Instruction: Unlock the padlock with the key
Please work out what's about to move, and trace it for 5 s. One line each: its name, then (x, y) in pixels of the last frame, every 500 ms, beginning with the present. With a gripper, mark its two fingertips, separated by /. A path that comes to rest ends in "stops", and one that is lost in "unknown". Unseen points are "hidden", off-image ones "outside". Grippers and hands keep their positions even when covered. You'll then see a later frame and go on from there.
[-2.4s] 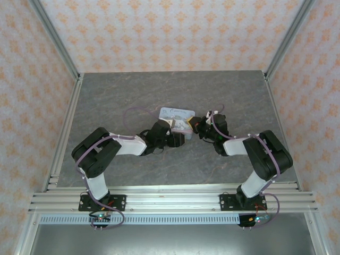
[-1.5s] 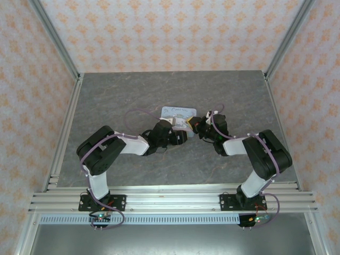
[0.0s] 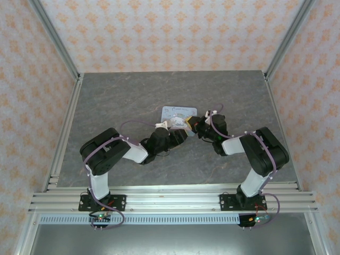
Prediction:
light blue cartoon tin box: (178, 121) (178, 121) (178, 121) (178, 120) (173, 120) (168, 119) (164, 119) (165, 118) (166, 117) stops
robot's left gripper: (181, 136)/(187, 133) (181, 137)/(186, 134) (181, 136)/(184, 134) (182, 136)/(182, 135) (166, 133)/(167, 133) (163, 133)/(163, 133) (168, 133)/(169, 132) (170, 132)/(170, 132) (172, 129)/(172, 128) stops
robot's right gripper: (187, 120)/(187, 120) (187, 119)/(187, 119) (187, 119)/(187, 119) (186, 119)/(186, 119) (182, 112)/(182, 112) (176, 121)/(176, 121) (180, 131)/(180, 131) (182, 136)/(182, 136) (181, 135)/(181, 135) (182, 132)/(182, 133) (182, 132)/(182, 132)

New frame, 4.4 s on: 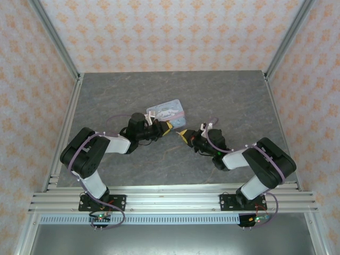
small teal padlock: (172, 128) (173, 127) (173, 127) (173, 127) (173, 127) (173, 126) (171, 125) (171, 123) (170, 122) stops
small silver key: (178, 133) (178, 132) (178, 129) (177, 129) (176, 129) (175, 127) (174, 126) (173, 124) (173, 123) (172, 122) (171, 121)
robot's left gripper: (171, 128)/(171, 127) (172, 127)/(172, 126) (172, 127)/(172, 127) (172, 127)/(172, 126) (172, 127)/(172, 126) (172, 126)/(172, 126) (170, 124)/(171, 124) (170, 123)/(170, 122) (169, 121)/(169, 120) stops
robot's right gripper: (181, 133)/(181, 133) (182, 133)/(182, 133) (182, 129)/(182, 129) (180, 129)/(180, 129) (179, 129)/(179, 129) (179, 128)/(179, 128) (177, 126)/(177, 126) (176, 125)/(176, 125) (176, 121)/(176, 121) (174, 121)/(174, 121) (172, 120)/(172, 120)

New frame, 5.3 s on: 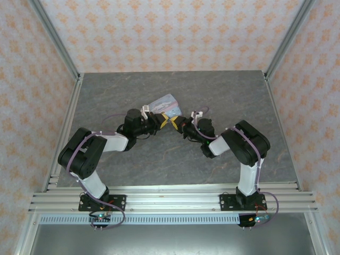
small teal padlock: (168, 120) (169, 122) (170, 125) (171, 127) (171, 127) (172, 127) hidden hidden hidden (172, 127) (171, 129)
small silver key: (171, 120) (172, 123) (173, 126) (174, 127) hidden hidden hidden hidden hidden hidden hidden
robot's left gripper: (168, 119)/(168, 119) (167, 122)/(167, 121) (170, 126)/(170, 125) stops
robot's right gripper: (171, 119)/(171, 119) (171, 122)/(171, 122) (170, 120)/(171, 128) (179, 126)/(183, 135) (174, 129)/(182, 129) (177, 134)/(184, 131) (175, 135)/(181, 131) (175, 131)/(179, 129) (175, 130)/(176, 130) (174, 131)/(174, 131) (171, 131)/(177, 129)

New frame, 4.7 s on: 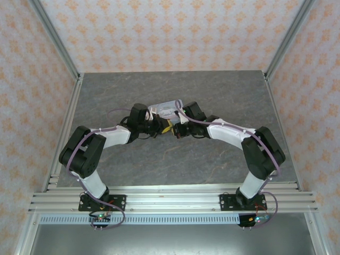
small teal padlock: (172, 127) (171, 131) (169, 135) (168, 137) (167, 135) (166, 132) (166, 132) (165, 132) (165, 131) stops
robot's left gripper: (171, 127)/(171, 126) (170, 129)/(171, 129) (166, 136)/(167, 136) (158, 139)/(167, 135) (149, 129)/(161, 122) (146, 126)/(159, 118) (145, 123)/(159, 114) stops
robot's right gripper: (174, 131)/(174, 131) (173, 130)/(181, 128) (172, 131)/(180, 132) (168, 132)/(175, 134) (167, 132)/(174, 134) (169, 126)/(175, 128) (171, 131)/(175, 132) (168, 132)/(172, 133) (166, 132)/(170, 133) stops

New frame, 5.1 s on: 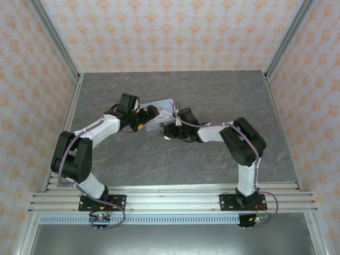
small silver key: (167, 138) hidden hidden (165, 139) (162, 138) (161, 138) (159, 137) (159, 136) (161, 135) stops
robot's left gripper: (144, 125)/(158, 115) (145, 125)/(158, 115) (141, 120)/(155, 111) (135, 124)/(151, 116) (130, 124)/(146, 115) (131, 125)/(146, 115) (132, 123)/(147, 113) (128, 124)/(144, 116) (130, 126)/(147, 119) (131, 127)/(148, 121) (132, 126)/(149, 121)
robot's right gripper: (164, 132)/(168, 133) (164, 134)/(169, 135) (163, 134)/(168, 134) (163, 134)/(168, 134) (159, 132)/(163, 132) (159, 131)/(162, 132) (161, 131)/(161, 131) (163, 131)/(163, 131) (165, 132)/(165, 132) (167, 132)/(167, 132) (168, 130)/(168, 130)

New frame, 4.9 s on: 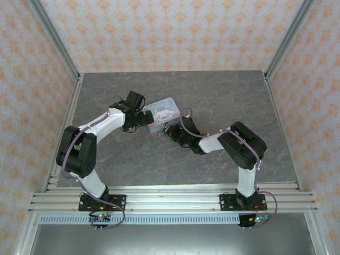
small teal padlock: (164, 130) (166, 127) (167, 126) (168, 126) (169, 124) (176, 122) (189, 131) (197, 139) stops
small silver key: (161, 134) (164, 131) (164, 130) (165, 129) (169, 126) (180, 119) (193, 129) (201, 138) stops
robot's left gripper: (132, 126)/(149, 121) (133, 126)/(150, 120) (133, 126)/(150, 120) (133, 126)/(150, 120) (134, 126)/(151, 120) (134, 126)/(151, 120) (134, 126)/(152, 120) (133, 122)/(150, 116) (112, 109)/(132, 104) (94, 114)/(115, 110) (97, 123)/(116, 120)
robot's right gripper: (168, 131)/(168, 131) (169, 128)/(169, 128) (171, 127)/(171, 127) (171, 126)/(171, 126) (174, 124)/(174, 124) (178, 122)/(178, 122) (192, 133)/(192, 133) (201, 131)/(206, 140) (221, 110)/(231, 123) (241, 113)/(259, 123) (237, 118)/(254, 125)

